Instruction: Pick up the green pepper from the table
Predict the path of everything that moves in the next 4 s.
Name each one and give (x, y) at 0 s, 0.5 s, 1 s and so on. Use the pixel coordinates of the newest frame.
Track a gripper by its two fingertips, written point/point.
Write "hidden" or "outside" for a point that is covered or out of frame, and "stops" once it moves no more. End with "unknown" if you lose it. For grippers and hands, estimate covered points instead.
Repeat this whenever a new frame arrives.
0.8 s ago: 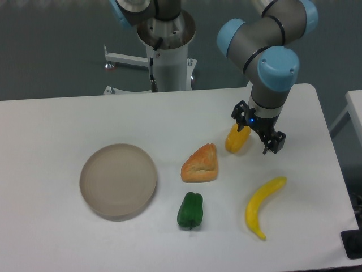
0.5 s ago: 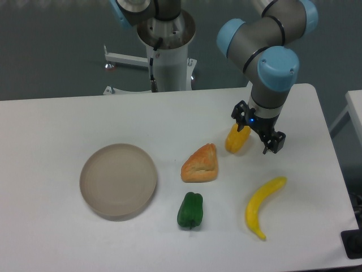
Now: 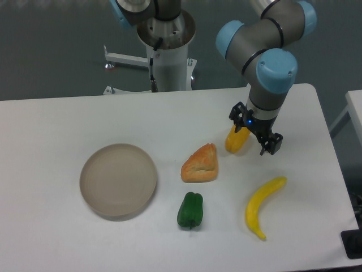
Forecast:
green pepper: (190, 211) (190, 211) (190, 211) (190, 211) (190, 211) (194, 209) (214, 197) (236, 165) (259, 134)
gripper: (262, 152)/(238, 131) (246, 169)/(219, 152) (228, 191)/(197, 180) (218, 204)/(188, 196) (210, 211)/(180, 204) (200, 214)/(183, 210) (220, 198)/(215, 197) (246, 160)/(242, 158) (263, 137)/(259, 134)

